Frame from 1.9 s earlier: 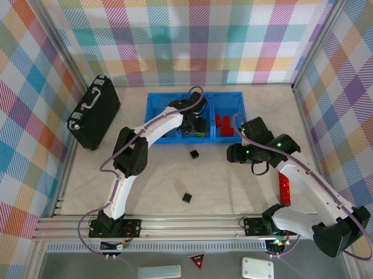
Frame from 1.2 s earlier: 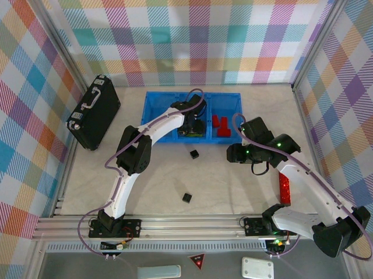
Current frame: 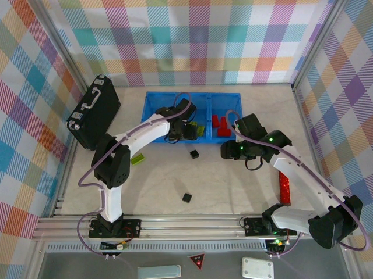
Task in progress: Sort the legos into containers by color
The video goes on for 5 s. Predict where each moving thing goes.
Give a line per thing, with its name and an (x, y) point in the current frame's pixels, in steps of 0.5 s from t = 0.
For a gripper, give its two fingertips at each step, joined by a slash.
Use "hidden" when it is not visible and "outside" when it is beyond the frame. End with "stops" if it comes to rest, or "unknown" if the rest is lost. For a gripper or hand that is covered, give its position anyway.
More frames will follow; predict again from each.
small black lego brick: (194, 154) (194, 154) (194, 154) (194, 154) hidden hidden hidden hidden hidden (171, 134) (171, 134)
robot's left gripper: (178, 137)/(192, 137) (187, 146)/(201, 146) (189, 153)/(202, 152) (190, 155)/(200, 155) (191, 155)/(199, 155) (186, 157)/(194, 157) (168, 152)/(176, 152) (154, 141)/(162, 140) (159, 132)/(167, 130) (164, 134)/(173, 133) (163, 136)/(174, 135)

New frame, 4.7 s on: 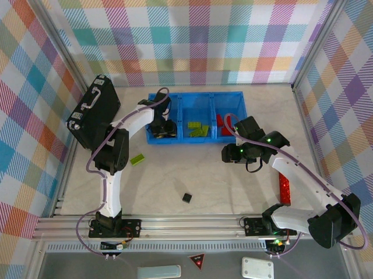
robot's left gripper: (164, 136)/(173, 135) (163, 135)/(173, 134) (159, 125)/(169, 123) (137, 133)/(147, 130) (130, 149)/(140, 145) (132, 155)/(143, 151) (133, 159)/(144, 154) (135, 161)/(146, 157) (137, 165)/(147, 162) (140, 164)/(148, 163) (140, 164)/(148, 164)

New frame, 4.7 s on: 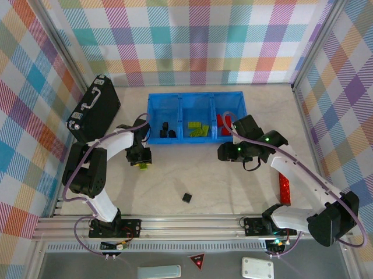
lime green lego brick: (143, 163) (144, 162) (145, 162) (146, 161) (155, 150) hidden hidden hidden hidden hidden hidden
robot's left gripper: (140, 164)/(147, 164) (140, 164)/(148, 163) (141, 165)/(148, 164) (143, 162)/(149, 162) (158, 147)/(163, 147) (179, 131)/(184, 131) (190, 118)/(195, 118) (200, 115)/(204, 115) (202, 115)/(206, 115) stops
robot's right gripper: (220, 156)/(231, 156) (221, 156)/(231, 156) (221, 156)/(232, 156) (221, 156)/(232, 156) (222, 157)/(233, 157) (223, 158)/(234, 158) (225, 159)/(236, 159) (227, 160)/(238, 160) (228, 162)/(239, 162) stops

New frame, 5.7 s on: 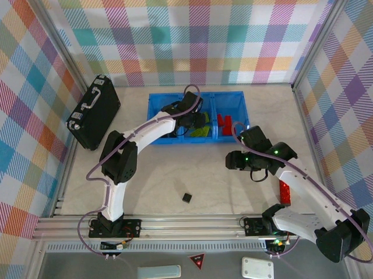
robot's left gripper: (194, 121)/(202, 122) (187, 145)/(196, 147) (183, 170)/(193, 173) (184, 185)/(196, 190) (181, 194)/(192, 199) (183, 197)/(190, 201) (183, 197)/(189, 200) (182, 191)/(188, 194) (175, 169)/(181, 171) (168, 146)/(174, 147) (163, 126)/(169, 126)

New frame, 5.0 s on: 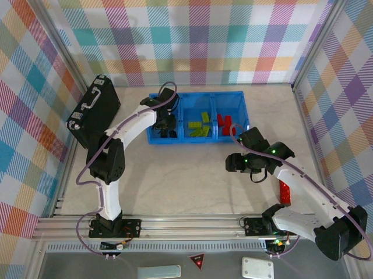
robot's left gripper: (163, 126)/(169, 126) (158, 117)/(163, 117) (163, 113)/(168, 113) (163, 113)/(171, 112) (160, 104)/(169, 102) (143, 117)/(157, 115) (112, 140)/(134, 136) (105, 148)/(126, 144) (116, 138)/(136, 137) (120, 140)/(139, 139) (121, 137)/(140, 136)
robot's right gripper: (229, 166)/(242, 167) (229, 166)/(242, 167) (229, 166)/(243, 167) (231, 166)/(245, 167) (232, 160)/(248, 160) (242, 148)/(265, 149) (253, 146)/(275, 148) (251, 142)/(272, 143) (249, 134)/(269, 134) stops

